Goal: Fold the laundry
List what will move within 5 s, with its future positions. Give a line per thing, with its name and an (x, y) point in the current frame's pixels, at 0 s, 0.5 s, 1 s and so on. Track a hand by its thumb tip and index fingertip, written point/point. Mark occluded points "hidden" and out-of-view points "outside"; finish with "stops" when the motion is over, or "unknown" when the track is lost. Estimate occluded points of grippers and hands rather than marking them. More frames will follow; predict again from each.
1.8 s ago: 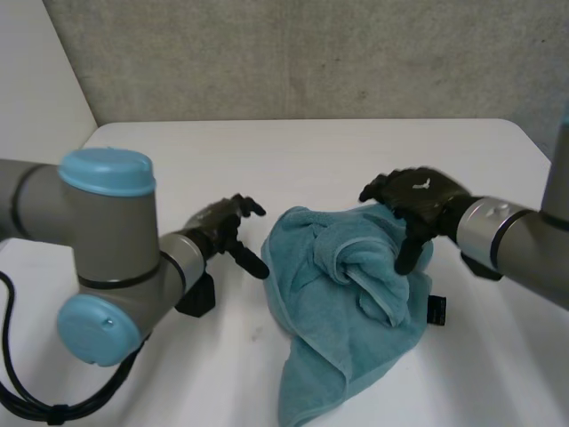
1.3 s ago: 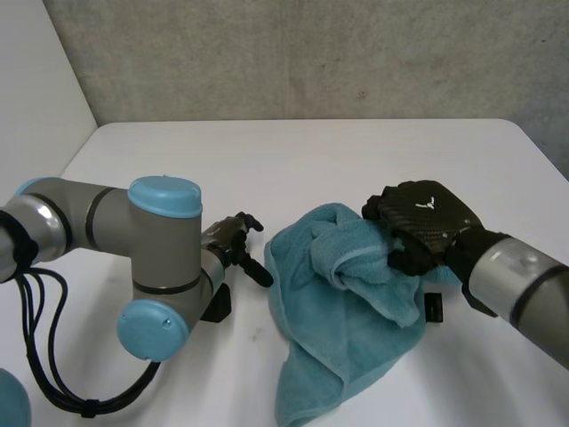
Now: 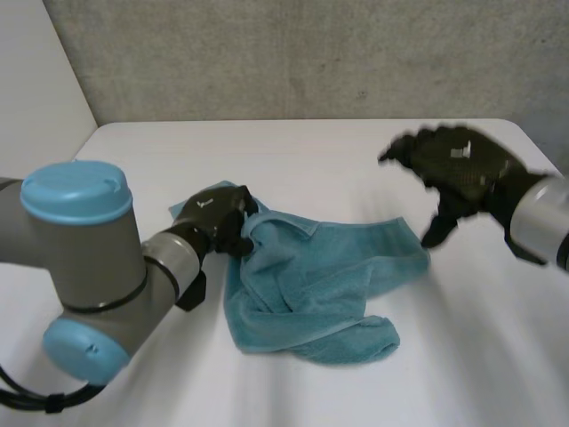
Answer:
teal towel: (307, 278) (291, 199) (276, 119) (298, 173) (342, 173) (366, 179) (361, 222) (332, 235) (318, 113) (294, 213) (296, 221)
left robot hand: (247, 248)/(255, 213) (217, 137)/(227, 110) (186, 26)/(199, 7) (214, 181)/(227, 139) (205, 256)/(221, 186) (216, 272)/(224, 204) (179, 218)/(182, 185) (121, 221)/(128, 201) outside (127, 219)/(133, 199) (112, 222)/(118, 203)
right robot hand: (427, 244)/(380, 159) outside outside (400, 130)/(387, 105) (412, 99)/(403, 78) (414, 58)/(407, 37) (432, 103)/(424, 85) (435, 246)/(415, 224) outside (438, 287)/(418, 250) (440, 297)/(425, 257)

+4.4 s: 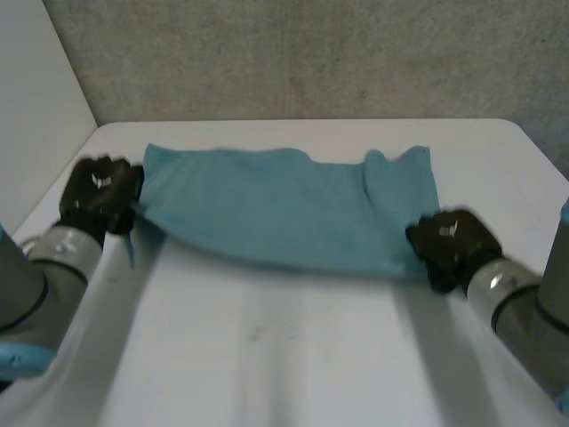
teal towel: (293, 212) (295, 220) (297, 228) (298, 229) (298, 228) (298, 217) (305, 234) (317, 238) (322, 225) (318, 226) (312, 223)
left robot hand: (130, 218)/(136, 198) (115, 222)/(121, 202) (100, 225)/(105, 206) (98, 227)/(104, 208) (100, 229)/(105, 209) (99, 231)/(103, 212) (107, 266)/(114, 247) (138, 235)/(150, 211) (165, 181)/(192, 137) (155, 198)/(191, 137) (127, 199)/(150, 138)
right robot hand: (437, 285)/(416, 249) (440, 295)/(423, 256) (442, 306)/(431, 262) (447, 306)/(437, 265) (451, 299)/(443, 264) (492, 241)/(485, 217) (530, 262)/(515, 238) (517, 254)/(504, 227) (489, 205)/(481, 160) (480, 215)/(469, 148) (480, 237)/(467, 166)

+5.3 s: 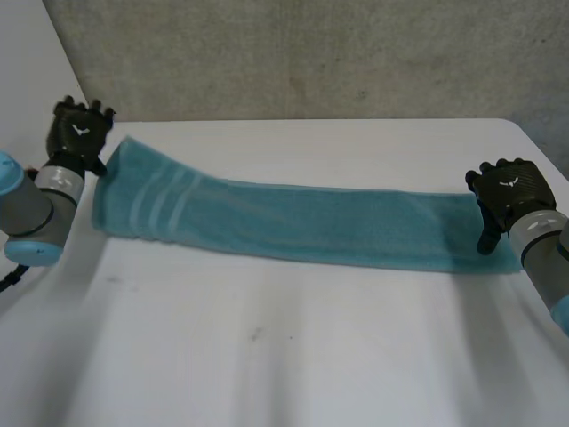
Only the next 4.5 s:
teal towel: (304, 220) (309, 225) (309, 225) (309, 225) (311, 230) (312, 235) (316, 238) (323, 238) (305, 240) (290, 241)
left robot hand: (103, 173)/(112, 112) (121, 220)/(143, 156) (150, 247)/(164, 178) (148, 248)/(162, 172) (145, 247)/(158, 170) (142, 246)/(155, 168) (158, 243)/(172, 167) (201, 237)/(220, 166) (204, 214)/(218, 137) (199, 198)/(209, 117)
right robot hand: (484, 249)/(470, 179) (501, 278)/(481, 208) (501, 279)/(487, 236) (501, 271)/(493, 246) (400, 266)/(380, 231) (299, 260)/(268, 215) (288, 254)/(257, 210) (411, 249)/(399, 222) (363, 231)/(344, 177) (309, 219)/(282, 141)

